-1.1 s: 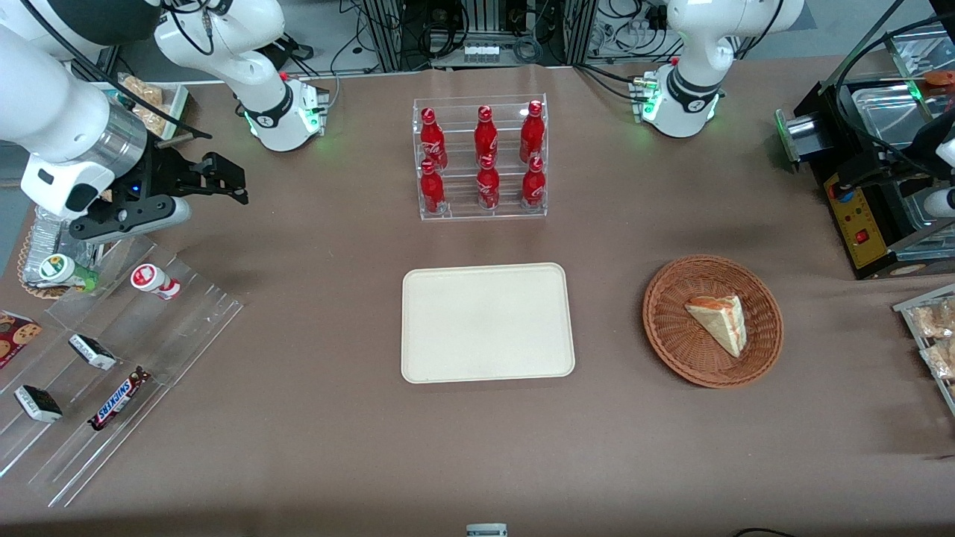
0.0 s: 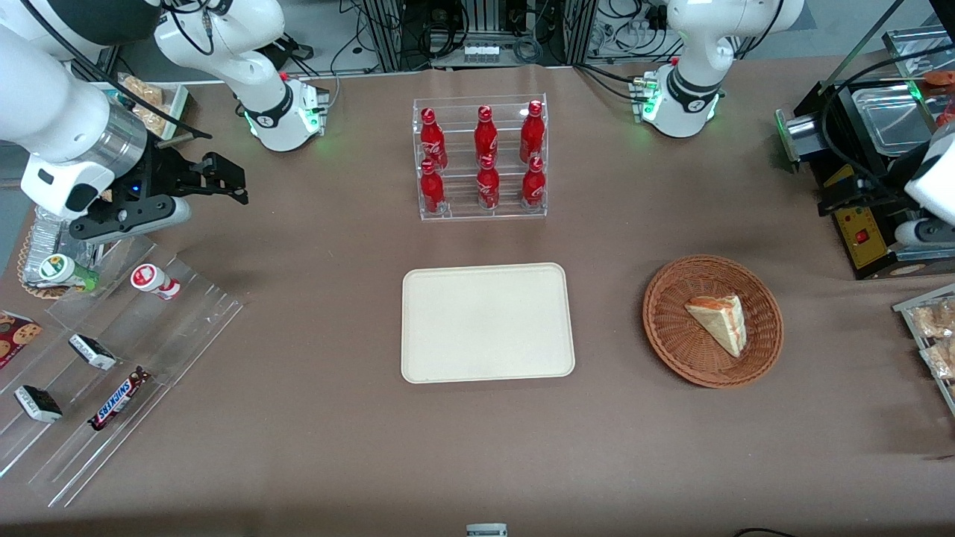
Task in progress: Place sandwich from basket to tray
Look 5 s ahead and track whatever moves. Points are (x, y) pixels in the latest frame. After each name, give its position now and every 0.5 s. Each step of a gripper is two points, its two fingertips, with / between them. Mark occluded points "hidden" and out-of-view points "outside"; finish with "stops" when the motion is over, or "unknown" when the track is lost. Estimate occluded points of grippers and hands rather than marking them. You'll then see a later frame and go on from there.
triangular sandwich: (721, 321) (721, 321) (721, 321) (721, 321) (721, 321) (718, 318) (658, 330) (540, 352) (493, 341) (488, 331) (482, 324)
gripper: (822, 210)/(881, 209) (792, 258)/(846, 257) (753, 299)/(796, 287) (728, 322)/(756, 294) (718, 325)/(739, 295) (717, 313)/(724, 303) (656, 319)/(661, 315) (525, 337)/(532, 336) (490, 321)/(497, 321) (487, 314)/(493, 313) (471, 309)/(496, 306)

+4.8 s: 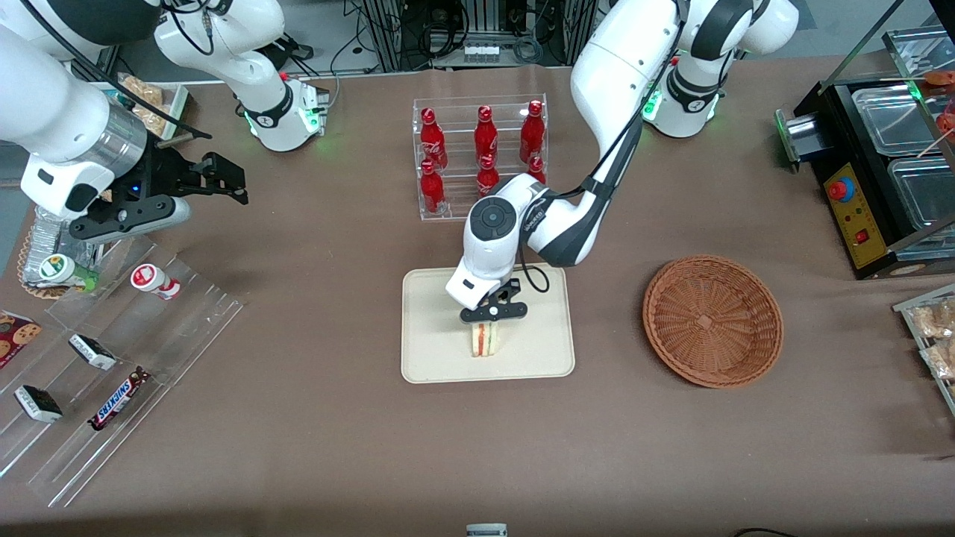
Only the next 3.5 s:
gripper: (478, 306)/(491, 305) (470, 304)/(515, 300) (539, 291)/(589, 278) (684, 305)/(738, 291) (749, 254)/(805, 245) (755, 253)/(810, 245) (773, 239)/(830, 235) (782, 228)/(843, 225)

